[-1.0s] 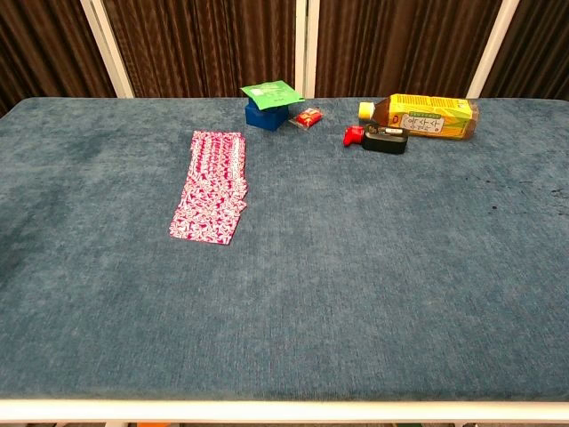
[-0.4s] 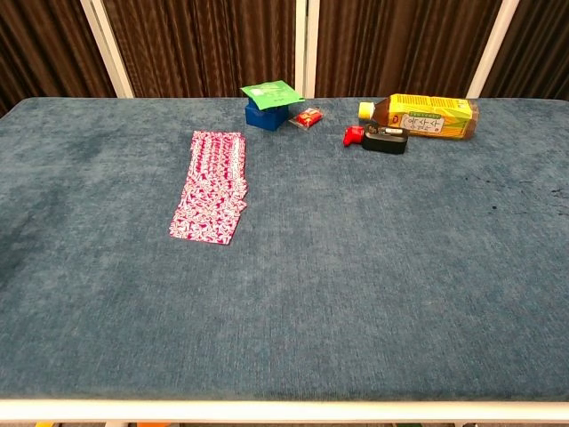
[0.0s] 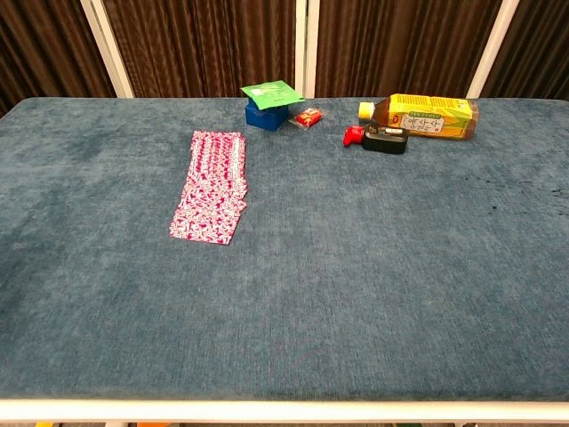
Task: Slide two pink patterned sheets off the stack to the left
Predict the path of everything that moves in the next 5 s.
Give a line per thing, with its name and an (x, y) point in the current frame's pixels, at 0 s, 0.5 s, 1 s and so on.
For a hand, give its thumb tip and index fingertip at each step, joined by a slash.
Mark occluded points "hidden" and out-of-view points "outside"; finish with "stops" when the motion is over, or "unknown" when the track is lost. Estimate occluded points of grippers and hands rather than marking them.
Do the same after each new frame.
pink patterned sheet: (204, 226) (204, 226) (204, 226) (204, 226) (188, 222) (140, 214) (99, 201) (99, 201) hidden hidden (99, 201)
pink patterned sheet: (205, 218) (205, 218) (205, 218) (205, 218) (197, 216) (194, 214) (194, 214) (194, 214) (194, 214) (185, 218) (154, 236)
five-fingered robot hand: outside (74, 246)/(126, 199) (148, 254)/(194, 218) (164, 254)/(206, 224) (145, 255)/(188, 225) (100, 243)/(141, 215) (58, 218)/(93, 191) (106, 217)/(147, 189) (145, 230)/(183, 203) (146, 245)/(188, 218) (110, 260)/(156, 234)

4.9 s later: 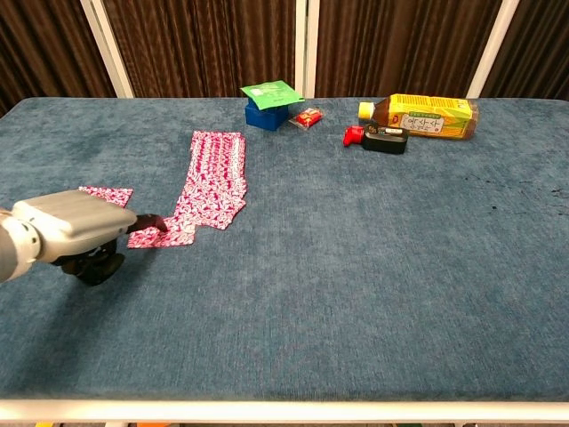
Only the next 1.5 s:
pink patterned sheet: (163, 231) (117, 254) stops
five-fingered robot hand: (121, 257)/(166, 231) (67, 271)/(116, 246) outside outside

